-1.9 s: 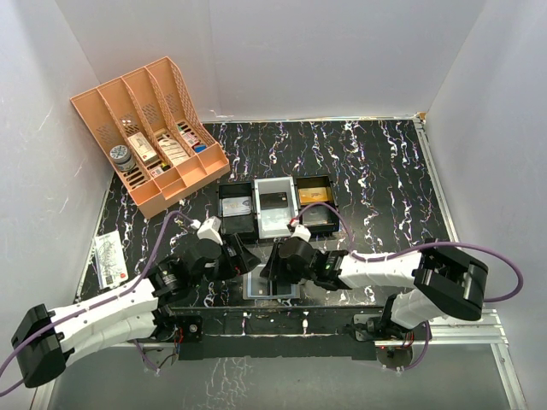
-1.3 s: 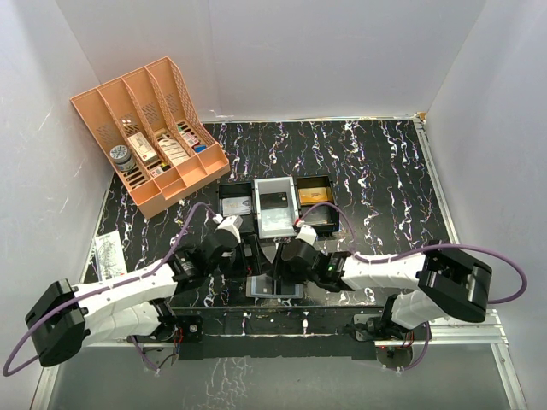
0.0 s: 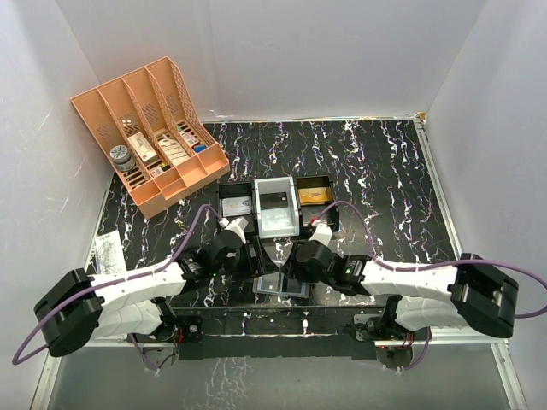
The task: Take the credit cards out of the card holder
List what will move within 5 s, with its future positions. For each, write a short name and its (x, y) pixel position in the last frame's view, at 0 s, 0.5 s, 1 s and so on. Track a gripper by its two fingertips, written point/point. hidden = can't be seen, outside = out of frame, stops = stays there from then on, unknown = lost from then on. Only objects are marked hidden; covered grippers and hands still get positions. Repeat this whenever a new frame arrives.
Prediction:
black credit card: (271, 278) (271, 278) (271, 278) (271, 278) (272, 278) (274, 278) (276, 278) (278, 277) stops
robot's left gripper: (261, 273)/(278, 268) (273, 274)/(285, 271) (281, 279)/(294, 277) (281, 279)/(294, 277) (283, 279)/(290, 278) (282, 280)/(283, 279) (284, 280)/(287, 280) (281, 279)/(282, 278) (277, 278)/(279, 278) (280, 277)/(282, 277) (286, 279)/(287, 279)
robot's right gripper: (283, 269)/(295, 270) (293, 272)/(298, 273) (299, 272)/(303, 273) (301, 271)/(304, 272) (299, 270)/(303, 272) (299, 270)/(303, 272) (299, 270)/(302, 272) (299, 270)/(302, 272) (287, 263)/(292, 265) (294, 277)/(298, 278) (295, 276)/(300, 278)

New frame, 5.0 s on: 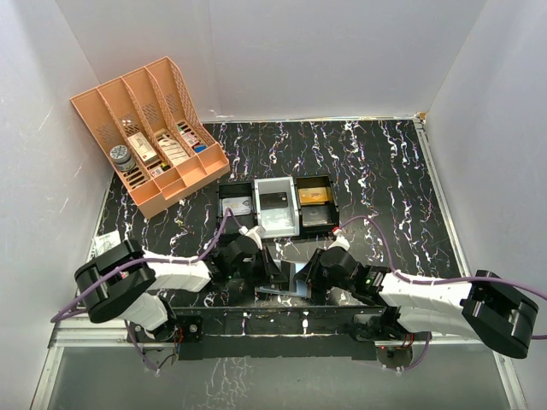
black credit card: (282, 276) (272, 267) (269, 265) (266, 263) (264, 262) (266, 263) (268, 263) (270, 255) (273, 236) (276, 217) hidden
robot's left gripper: (286, 279)/(287, 278) (270, 270)/(271, 269) (256, 257)/(257, 257) (259, 264)/(260, 264) (261, 266)/(262, 266) (263, 267)/(263, 267) (263, 269)/(263, 269) (250, 252)/(265, 250) (198, 226)/(229, 222) (176, 222)/(208, 216) (177, 222)/(208, 216)
robot's right gripper: (295, 276)/(300, 278) (287, 269)/(301, 271) (271, 250)/(290, 249) (266, 258)/(275, 257) (267, 259)/(269, 259) (267, 263)/(267, 263) (266, 263)/(266, 263) (275, 255)/(275, 255) (289, 225)/(291, 225) (282, 210)/(284, 209) (279, 205)/(280, 203)

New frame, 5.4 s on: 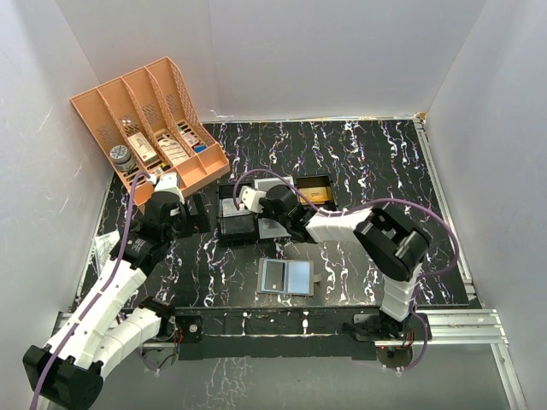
robot's left gripper: (177, 221)/(208, 216) (177, 221)/(208, 216) (176, 219)/(208, 215) (177, 219)/(209, 215) (177, 220)/(209, 215) (180, 220)/(211, 215) (182, 221)/(214, 217) (185, 225)/(216, 222) (188, 224)/(219, 222) (217, 227)/(240, 232) (256, 258)/(272, 262)
robot's right gripper: (272, 199)/(273, 197) (272, 196)/(273, 195) (268, 197)/(269, 191) (264, 206)/(268, 194) (262, 209)/(267, 194) (265, 191)/(285, 180) (276, 216)/(300, 218) (276, 249)/(290, 253) (279, 263)/(291, 266) (281, 274)/(289, 276) (278, 266)/(286, 267)

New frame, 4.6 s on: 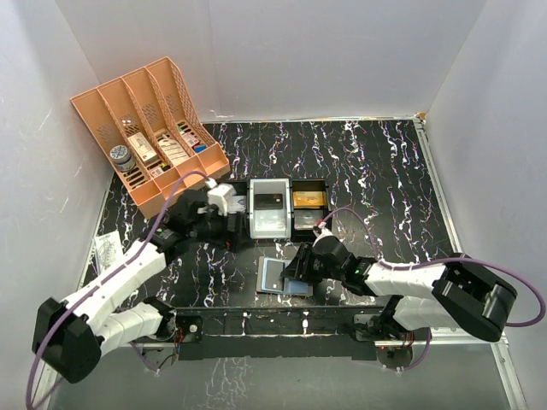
black credit card: (274, 275) (276, 276) (278, 276) (281, 276) (282, 276) stops
robot's left gripper: (234, 237)/(254, 244) (256, 262)/(271, 265) (263, 270)/(273, 271) (268, 279)/(272, 280) (269, 279)/(272, 280) (270, 280)/(271, 280) (264, 279)/(265, 279) (268, 267)/(275, 268) (277, 280)/(283, 280) (272, 281)/(278, 282) (273, 281)/(279, 282)
robot's right gripper: (282, 273)/(290, 275) (277, 266)/(283, 268) (283, 272)/(288, 274) (285, 273)/(291, 275) (287, 271)/(295, 274) (287, 274)/(290, 275) (290, 275)/(292, 276) (291, 276)/(292, 277) stops

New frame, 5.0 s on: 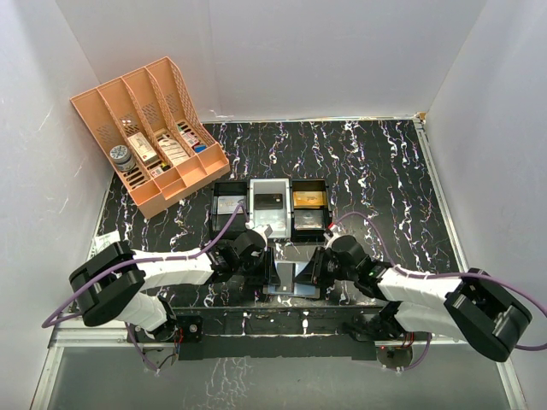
black credit card: (285, 278) (286, 277) (289, 275) (292, 277) (295, 277) (294, 278) (294, 277) (294, 274) (297, 268) stops
robot's left gripper: (273, 281)/(279, 282) (274, 281)/(279, 282) (275, 280)/(280, 280) (272, 280)/(279, 280) (261, 278)/(277, 280) (279, 279)/(288, 281) (279, 279)/(284, 281) (279, 279)/(284, 280) (260, 275)/(270, 277) (280, 273)/(291, 276) (264, 276)/(276, 279)
robot's right gripper: (294, 279)/(297, 280) (292, 279)/(294, 280) (295, 275)/(296, 276) (298, 276)/(299, 276) (301, 277)/(302, 278) (299, 278)/(300, 278) (296, 273)/(299, 275) (294, 278)/(295, 279) (300, 269)/(301, 269) (300, 269)/(301, 270) (304, 269)/(305, 270)

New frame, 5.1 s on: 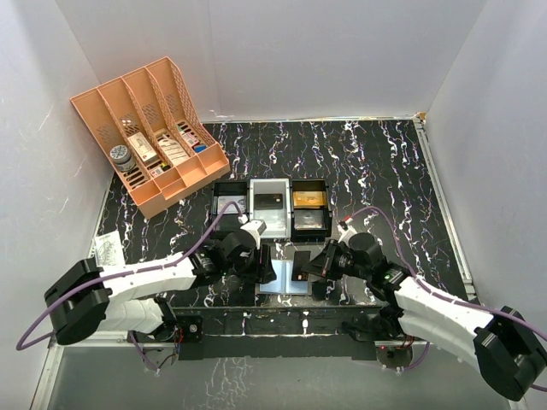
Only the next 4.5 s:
black credit card: (301, 266) (291, 258) (281, 251) hidden hidden hidden hidden hidden hidden hidden
robot's left gripper: (262, 274)/(275, 276) (238, 246)/(265, 252) (186, 229)/(218, 225) (180, 228)/(212, 224) (177, 229)/(210, 225) stops
robot's right gripper: (302, 268)/(303, 269) (294, 264)/(295, 264) (277, 254)/(279, 254) (280, 240)/(281, 238) (273, 219)/(274, 217) (265, 208)/(266, 206) (273, 205)/(273, 203) (271, 199)/(272, 197) (270, 200)/(271, 197) (267, 206)/(271, 192)

